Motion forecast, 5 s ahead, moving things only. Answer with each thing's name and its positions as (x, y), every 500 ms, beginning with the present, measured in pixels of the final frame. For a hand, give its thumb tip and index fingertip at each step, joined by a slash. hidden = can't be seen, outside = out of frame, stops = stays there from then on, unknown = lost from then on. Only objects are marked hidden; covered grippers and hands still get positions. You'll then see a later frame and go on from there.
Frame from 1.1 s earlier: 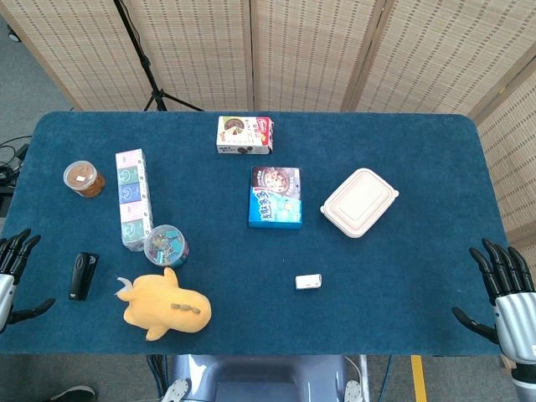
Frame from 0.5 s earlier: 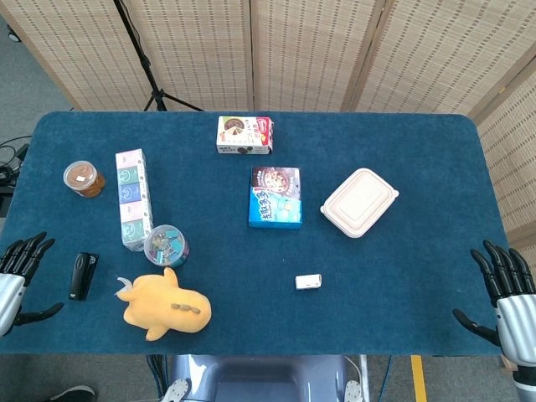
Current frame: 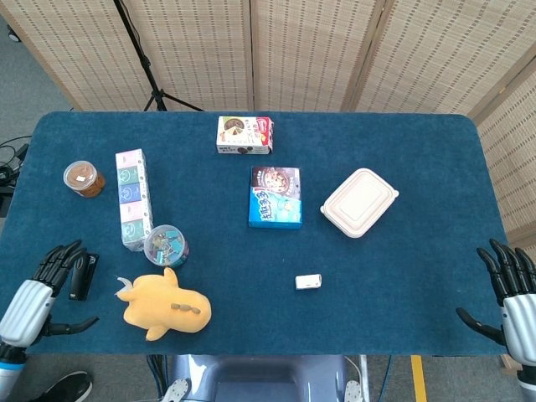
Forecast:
left robot hand: (99, 318)/(86, 250) (170, 340)/(169, 269) (212, 341)/(218, 275) (216, 337)/(224, 275) (207, 324)/(210, 267) (191, 319)/(193, 262) (189, 334)/(198, 270) (206, 352)/(214, 286) (208, 348)/(214, 286) (194, 336)/(198, 275) (183, 327)/(184, 268)

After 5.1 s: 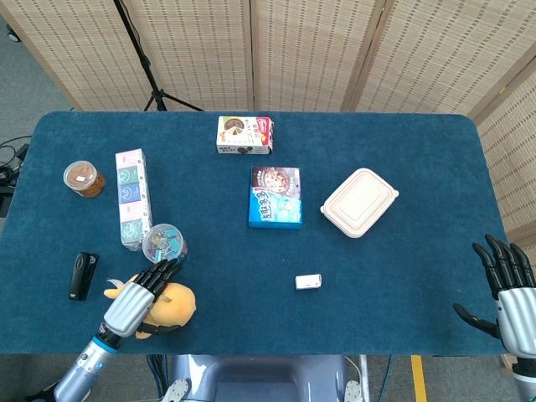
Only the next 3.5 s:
left robot hand: (181, 326)/(182, 266) (182, 339)/(187, 274) (205, 345)/(211, 283) (198, 335)/(202, 276) (181, 325)/(184, 268) (168, 331)/(172, 268) (146, 335)/(149, 267) (104, 313)/(90, 248)

